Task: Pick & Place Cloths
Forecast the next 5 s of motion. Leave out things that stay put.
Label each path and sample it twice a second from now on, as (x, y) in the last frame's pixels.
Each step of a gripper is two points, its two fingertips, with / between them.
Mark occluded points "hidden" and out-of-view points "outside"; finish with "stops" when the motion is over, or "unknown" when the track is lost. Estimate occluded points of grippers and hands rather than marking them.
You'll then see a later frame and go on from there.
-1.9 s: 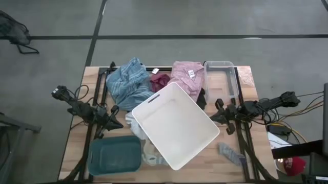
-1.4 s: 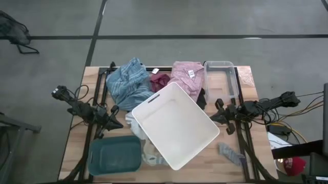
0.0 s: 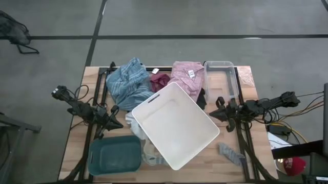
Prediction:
gray striped sock: (231, 154) (231, 154) (231, 154) (231, 154) (231, 154) (231, 154) (232, 154) (235, 154) (242, 153) (232, 123) (214, 108)
robot's left gripper: (124, 128)/(124, 129) (124, 128)/(124, 129) (124, 128)/(124, 129) (124, 128)/(124, 129) (124, 128)/(124, 129) (124, 128)/(124, 129) (124, 128)/(124, 129) (124, 128)/(124, 129) (125, 125)/(124, 126) (115, 95)/(114, 95) (118, 96)/(118, 96)
robot's right gripper: (209, 114)/(209, 114) (211, 109)/(211, 109) (223, 101)/(223, 101) (228, 131)/(228, 130) (235, 143)/(235, 137) (229, 155)/(231, 145) (227, 155)/(228, 148) (232, 155)/(232, 155) (240, 154)/(240, 153) (230, 119)/(230, 119) (212, 106)/(212, 106)

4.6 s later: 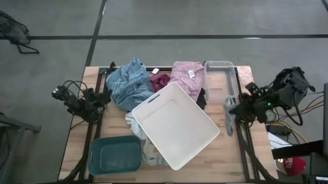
gray striped sock: (229, 116) (211, 106) (197, 98) (185, 92) (171, 91) (165, 91) (164, 91) (162, 91) (162, 91) (159, 96) (144, 116)
robot's left gripper: (115, 93)/(114, 93) (119, 94)/(118, 94) (123, 93)/(123, 94) (129, 92)/(129, 94) (142, 91)/(145, 96) (155, 91)/(158, 97) (162, 91)/(165, 96) (161, 89)/(164, 93) (163, 91)/(163, 92) (159, 100)/(159, 100) (137, 120)/(137, 120)
robot's right gripper: (228, 113)/(228, 113) (209, 104)/(209, 104) (196, 96)/(196, 95) (186, 88)/(186, 88) (169, 87)/(169, 87) (164, 88)/(164, 88) (163, 89)/(163, 89) (161, 92)/(161, 92) (161, 94)/(161, 94) (164, 97)/(164, 95) (164, 99)/(166, 94)

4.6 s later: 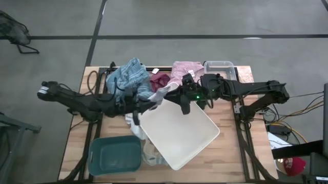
gray striped sock: (158, 97) (140, 121) (122, 145) (117, 154) (119, 154) stops
robot's left gripper: (155, 102)/(156, 102) (132, 128)/(132, 128) (113, 154)/(113, 154) (116, 154)/(116, 155) (113, 149)/(115, 156) (112, 122)/(117, 127) (120, 121)/(126, 122) (122, 117)/(128, 117) (126, 118)/(131, 116) (127, 117)/(129, 117) (132, 116)/(132, 116)

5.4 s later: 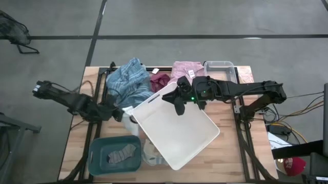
white sock: (131, 121) (126, 114) (110, 144) (125, 158) (124, 157) (123, 156) (122, 156) stops
robot's left gripper: (124, 111)/(124, 111) (119, 111)/(119, 111) (115, 140)/(115, 141) (117, 156)/(117, 156) (113, 154)/(114, 154) (118, 144)/(121, 149) (140, 140)/(143, 145) (152, 156)/(155, 162) (155, 156)/(156, 163) (150, 152)/(152, 159) (150, 157)/(150, 164)
robot's right gripper: (162, 98)/(163, 97) (162, 98)/(163, 97) (162, 99)/(163, 96) (162, 99)/(163, 97) (162, 99)/(163, 97) (162, 102)/(163, 100) (167, 117)/(167, 112) (177, 118)/(177, 111) stops

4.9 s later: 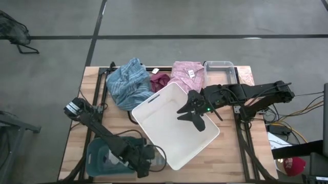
cream sock: (153, 154) (153, 154) (153, 154) (150, 155) (145, 156) (140, 156) (131, 157) (119, 159) (114, 158) (116, 156) (116, 159)
robot's left gripper: (150, 157)/(150, 165) (151, 154)/(152, 161) (151, 157)/(151, 159) (154, 160)/(154, 160) (150, 158)/(150, 158) (139, 153)/(139, 153) (110, 154)/(110, 154) (92, 157)/(92, 157) (86, 149)/(86, 149) (122, 156)/(122, 156) (120, 161)/(121, 161)
robot's right gripper: (178, 118)/(177, 113) (178, 118)/(177, 114) (177, 116)/(177, 114) (177, 115)/(177, 113) (177, 115)/(177, 112) (176, 115)/(177, 110) (177, 114)/(177, 110) (177, 113)/(177, 111) stops

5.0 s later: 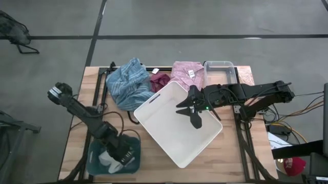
robot's left gripper: (120, 161)/(121, 161) (124, 160)/(129, 163) (146, 142)/(149, 144) (149, 105)/(151, 107) (153, 86)/(155, 89) (143, 72)/(148, 73) (122, 81)/(129, 84) (117, 88)/(126, 94) (122, 97)/(128, 103) (124, 97)/(124, 97) (118, 76)/(119, 76)
robot's right gripper: (176, 112)/(176, 107) (176, 110)/(176, 108) (177, 110)/(177, 109) (180, 107)/(180, 107) (179, 103)/(179, 103) (176, 77)/(176, 77) (173, 71)/(174, 70) (170, 74)/(170, 74) (169, 77)/(169, 77) stops

